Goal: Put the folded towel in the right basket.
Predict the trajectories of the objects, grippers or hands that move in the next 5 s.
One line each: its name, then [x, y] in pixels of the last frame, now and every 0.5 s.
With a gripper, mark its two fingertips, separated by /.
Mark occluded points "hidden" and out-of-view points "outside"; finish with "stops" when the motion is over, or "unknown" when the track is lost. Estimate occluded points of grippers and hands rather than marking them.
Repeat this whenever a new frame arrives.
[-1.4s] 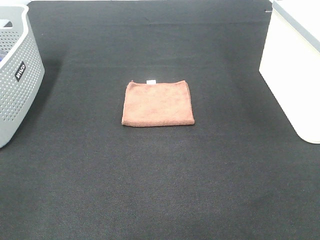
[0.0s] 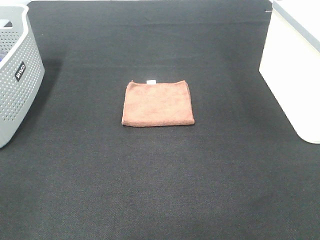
black robot gripper: outside outside outside outside outside outside [213, 47]/[243, 46] [192, 77]/[218, 80] [179, 94]/[202, 101] [176, 98]/[197, 104] [174, 87]/[187, 91]

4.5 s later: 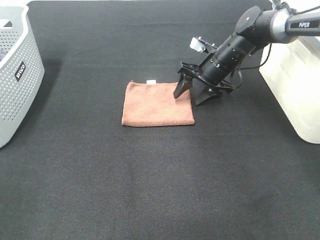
folded orange towel: [158, 104] [158, 99] [159, 92] [189, 39] [223, 4] [266, 3] hidden hidden hidden hidden hidden
black robot gripper: [175, 98]/[197, 104] [174, 86]/[187, 89] [174, 69]/[178, 68] outside outside outside outside outside outside outside outside

